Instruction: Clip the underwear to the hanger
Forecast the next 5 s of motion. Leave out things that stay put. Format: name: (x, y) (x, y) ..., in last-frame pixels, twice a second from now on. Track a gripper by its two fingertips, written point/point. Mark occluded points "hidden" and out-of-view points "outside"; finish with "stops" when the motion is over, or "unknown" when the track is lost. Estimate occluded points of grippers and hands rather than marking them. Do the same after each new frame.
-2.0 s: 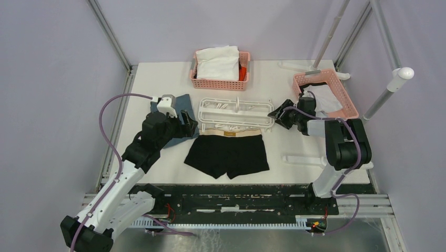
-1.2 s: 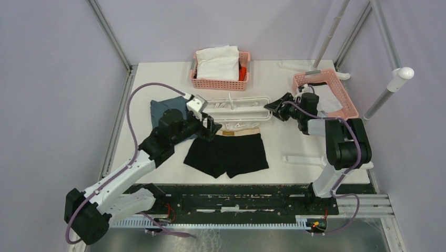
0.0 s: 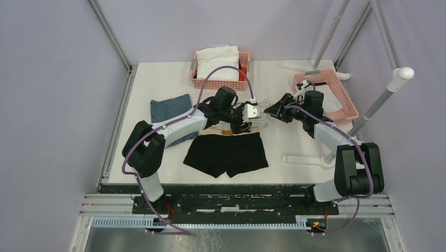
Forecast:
robot's left gripper: (250, 120)/(251, 131) (247, 117)/(247, 129) (247, 118)/(247, 127) (247, 121)/(247, 124) (247, 118)/(247, 126) (249, 117)/(249, 126) (250, 118)/(250, 126) (248, 117)/(249, 128) (247, 117)/(248, 126) stops

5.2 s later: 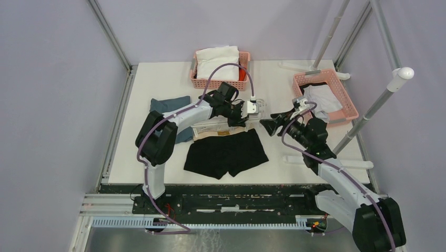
robot's right gripper: (261, 119)/(271, 115) (250, 134)/(258, 127) (246, 137)/(254, 127) (243, 134)/(252, 124) (242, 130)/(250, 121) (243, 126)/(247, 121) (243, 123)/(246, 121) (247, 121)/(247, 121) (248, 125)/(248, 125) stops

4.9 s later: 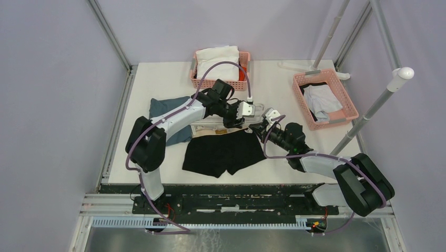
robot's right gripper: (249, 126)/(249, 126) (249, 126)/(249, 126) (249, 126)/(249, 126) (247, 127)/(252, 122) (245, 137)/(249, 130) (244, 137)/(247, 129) (243, 133)/(247, 124) (241, 131)/(246, 122) (239, 129)/(244, 120) (238, 128)/(242, 119) (236, 128)/(240, 119)

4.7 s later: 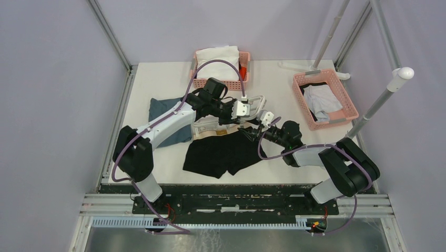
white clip hanger: (228, 114) (227, 113) (227, 113) (227, 113) (224, 114) (220, 113) (218, 112) stops
black underwear with beige waistband: (224, 150) (224, 150) (224, 150) (224, 150) (221, 149) (219, 147) (218, 146) stops
blue-grey folded garment: (171, 121) (171, 121) (171, 121) (171, 121) (169, 121) (164, 120) (162, 120) stops
robot's left gripper: (241, 120)/(240, 124) (240, 119)/(240, 122) (240, 119)/(240, 122) (240, 119)/(240, 122) (244, 114)/(243, 124) (242, 101)/(244, 113) (217, 127)/(225, 131) (224, 137)/(233, 140) (231, 134)/(242, 136) (239, 131)/(242, 131) (239, 134)/(240, 134)
robot's right gripper: (237, 128)/(242, 119) (235, 128)/(239, 119) (235, 127)/(238, 120) (236, 125)/(238, 121) (236, 127)/(238, 124) (237, 126)/(238, 123) (235, 129)/(237, 126) (236, 129)/(239, 128) (235, 126)/(237, 125) (234, 125)/(237, 124) (235, 127)/(241, 125)

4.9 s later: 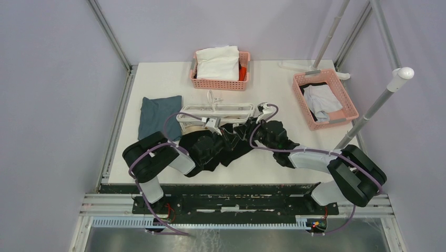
black underwear with beige waistband: (215, 145) (215, 145) (215, 145) (215, 145) (215, 144) (215, 144) (214, 144) (214, 143) (214, 143) (214, 145) (212, 155)
robot's left gripper: (239, 133)/(240, 134) (238, 135)/(239, 135) (239, 135)/(240, 135) (239, 135)/(240, 135) (239, 134)/(240, 135) (239, 133)/(240, 134) (236, 136)/(240, 137) (225, 139)/(231, 142) (225, 135)/(236, 136) (232, 137)/(242, 140) (234, 156)/(241, 160)
robot's right gripper: (235, 127)/(240, 126) (237, 125)/(244, 125) (232, 126)/(242, 125) (230, 127)/(239, 126) (230, 126)/(239, 125) (231, 124)/(238, 123) (232, 125)/(234, 125) (234, 122)/(236, 122) (237, 116)/(239, 116) (240, 113)/(241, 113) (243, 119)/(245, 118)

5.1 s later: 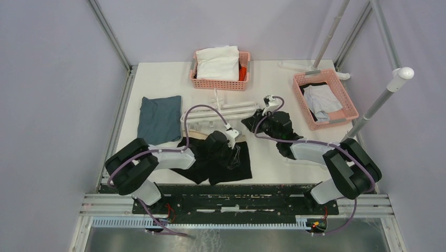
black underwear with beige waistband: (212, 157) (210, 157) (208, 157) (208, 158) (208, 158) (208, 156) (207, 154) (207, 151) (207, 147) stops
robot's left gripper: (233, 158)/(239, 163) (234, 142)/(242, 149) (226, 136)/(233, 144) (230, 129)/(236, 141) (234, 128)/(236, 140) (233, 132)/(235, 143) (233, 131)/(235, 142) (234, 125)/(237, 137) (232, 128)/(234, 140) (233, 131)/(233, 131) (229, 125)/(229, 125)

